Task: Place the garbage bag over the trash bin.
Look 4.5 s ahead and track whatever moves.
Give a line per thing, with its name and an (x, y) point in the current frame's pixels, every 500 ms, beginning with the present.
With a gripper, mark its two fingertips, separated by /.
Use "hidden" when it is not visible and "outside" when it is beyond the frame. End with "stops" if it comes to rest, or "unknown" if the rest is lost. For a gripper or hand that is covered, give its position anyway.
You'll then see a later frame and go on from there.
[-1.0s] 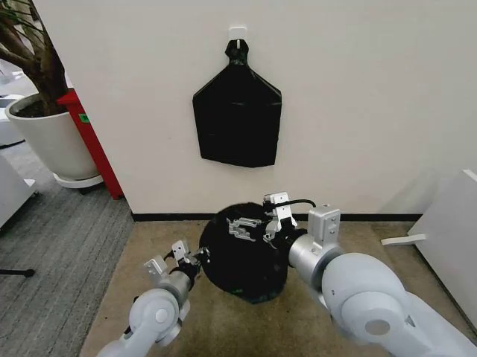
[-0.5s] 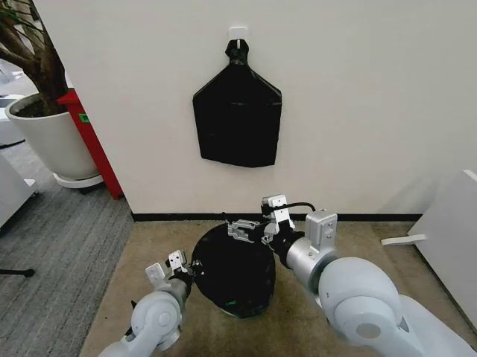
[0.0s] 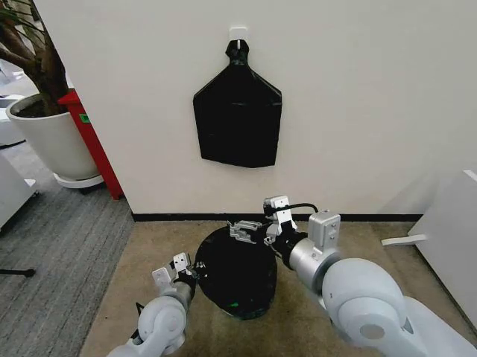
black garbage bag: (236, 271) (241, 266) stops
robot's left gripper: (204, 264)/(207, 263) (191, 257)/(206, 251) (184, 259)/(209, 251) (181, 279)/(207, 270) (180, 262)/(206, 256) (179, 240)/(206, 237) (170, 211)/(196, 215) (162, 214)/(187, 218) (165, 221)/(190, 224) (165, 221)/(190, 224)
robot's right gripper: (261, 205)/(228, 213) (259, 201)/(227, 209) (259, 203)/(227, 211) (259, 202)/(227, 210) (257, 204)/(225, 212) (260, 202)/(228, 209) (300, 192)/(270, 191) (299, 210)/(270, 212) (299, 218)/(272, 220) (296, 218)/(268, 221)

